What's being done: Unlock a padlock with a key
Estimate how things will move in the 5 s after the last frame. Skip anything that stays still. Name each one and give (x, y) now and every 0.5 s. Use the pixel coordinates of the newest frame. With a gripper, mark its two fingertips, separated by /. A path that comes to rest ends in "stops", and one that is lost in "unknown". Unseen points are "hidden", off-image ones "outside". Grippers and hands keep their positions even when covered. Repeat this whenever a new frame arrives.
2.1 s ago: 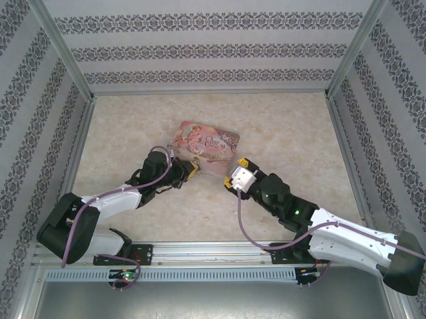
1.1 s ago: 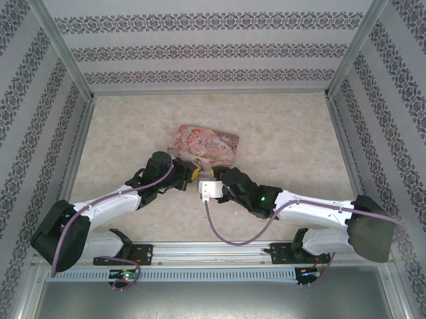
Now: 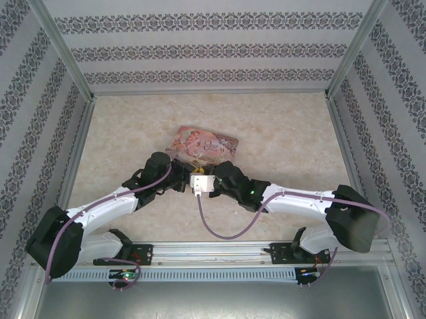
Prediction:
small blue padlock: (196, 171) (196, 170) (196, 170) (194, 169) (193, 169) (193, 169) hidden hidden hidden hidden (195, 182)
robot's left gripper: (199, 170)/(199, 170) (198, 170)/(198, 169) (198, 169)/(198, 169) (197, 169)/(197, 168) (196, 168)/(196, 168) (196, 173)/(197, 173) (197, 177)/(197, 176) (196, 183)/(199, 172) (178, 176)/(185, 164) (166, 172)/(178, 161) (161, 173)/(174, 162)
robot's right gripper: (200, 175)/(201, 169) (199, 173)/(200, 170) (199, 172)/(199, 171) (198, 171)/(198, 170) (197, 170)/(198, 170) (198, 174)/(198, 174) (198, 179)/(198, 179) (199, 182)/(199, 181) (203, 183)/(204, 183) (205, 185)/(205, 185) (205, 186)/(209, 184)

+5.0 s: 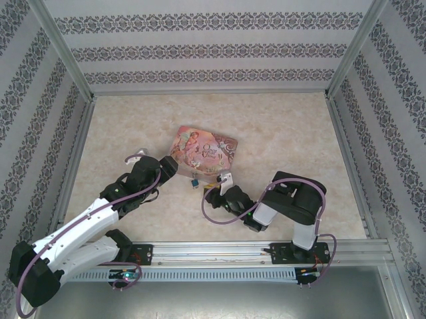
pink illustrated tin box: (202, 152) (202, 152) (202, 152) (202, 152) (204, 153) (210, 154) (216, 156) (222, 157) stops
small blue padlock: (195, 182) (196, 181) (196, 181) (196, 181) (198, 181) (205, 181) (212, 181) hidden hidden (221, 181) (221, 181)
small silver key: (195, 187) (196, 187) (197, 187) (197, 187) (198, 187) (204, 186) (210, 186) hidden hidden (218, 184) (218, 184)
robot's left gripper: (161, 173)/(174, 162) (152, 168)/(169, 156) (136, 162)/(154, 149) (141, 153)/(155, 139) (155, 150)/(166, 136) (173, 154)/(183, 142) (185, 162)/(196, 150) (194, 166)/(207, 154) (180, 154)/(193, 143) (168, 152)/(182, 143) (167, 157)/(181, 147)
robot's right gripper: (204, 186)/(209, 184) (207, 186)/(219, 180) (207, 185)/(221, 171) (212, 186)/(224, 169) (215, 182)/(227, 164) (218, 185)/(230, 166) (220, 186)/(232, 167) (223, 186)/(235, 167) (224, 187)/(236, 168) (228, 180)/(243, 163) (251, 156)/(272, 152)

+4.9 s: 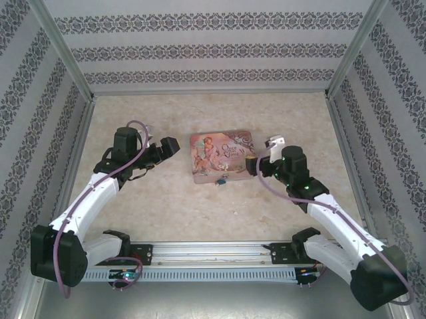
pink illustrated tin box: (223, 157) (223, 157) (214, 155) (208, 156) stops
small blue padlock: (221, 181) (221, 181) (217, 179) (211, 180) (211, 180) (211, 180) (211, 180) (211, 180) hidden hidden (209, 180)
small silver key: (218, 184) (218, 184) (214, 184) (208, 184) stops
robot's left gripper: (167, 155)/(181, 145) (167, 157)/(181, 147) (165, 156)/(179, 148) (165, 157)/(179, 148) (173, 154)/(184, 146) (190, 147)/(197, 141) (195, 155)/(202, 150) stops
robot's right gripper: (248, 157)/(271, 150) (244, 155)/(262, 157) (227, 143)/(243, 145) (227, 138)/(243, 139) (240, 155)/(256, 156) (229, 175)/(242, 174) (213, 180)/(225, 177) (208, 178)/(218, 175) (205, 178)/(214, 174) (205, 179)/(211, 176) (207, 178)/(211, 177)

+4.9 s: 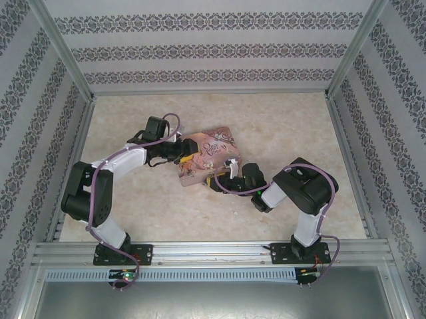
pink illustrated tin box: (208, 157) (208, 156) (208, 156) (208, 156) (206, 154) (203, 152) (203, 152) (202, 152) (201, 152) stops
small blue padlock: (209, 180) (209, 180) (210, 180) (211, 179) (216, 177) (216, 174) (215, 173) (215, 172) (216, 170) (217, 168) (223, 164)
small silver key: (205, 184) (205, 184) (206, 184) (208, 184) (213, 182) (213, 180) (213, 179) (213, 178) (213, 176) (214, 174) (219, 169)
robot's right gripper: (207, 179)/(211, 177) (208, 177)/(211, 176) (211, 175)/(211, 175) (213, 175)/(213, 175) (218, 171)/(218, 171) (218, 169)/(218, 169) (214, 167)/(216, 167) (213, 165)/(214, 166) (215, 167)/(215, 167) (217, 165)/(217, 165) (223, 154)/(223, 154)

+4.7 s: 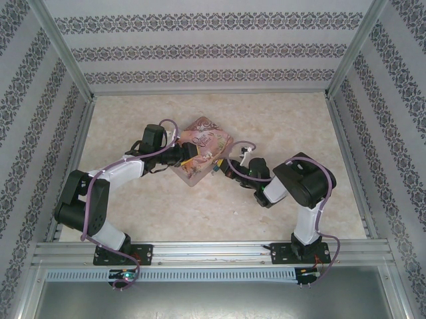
small blue padlock: (217, 167) (227, 162) (236, 168) (239, 192) (235, 205) (232, 206) (230, 206) stops
small silver key: (214, 173) (223, 167) (233, 173) (236, 199) (233, 213) (230, 215) stops
robot's left gripper: (194, 158)/(201, 153) (193, 160)/(200, 154) (174, 154)/(185, 148) (151, 158)/(170, 154) (143, 160)/(164, 155) (140, 161)/(161, 157) (139, 161)/(160, 157) (133, 160)/(155, 155) (119, 158)/(143, 153) (106, 156)/(131, 150) (111, 156)/(135, 152)
robot's right gripper: (219, 160)/(219, 160) (228, 151)/(228, 151) (239, 160)/(239, 160) (239, 188)/(239, 188) (233, 200)/(233, 200) (226, 200)/(226, 200) (223, 199)/(228, 199) (235, 179)/(242, 180) (263, 157)/(281, 157) (272, 152)/(294, 150) (270, 146)/(292, 144)

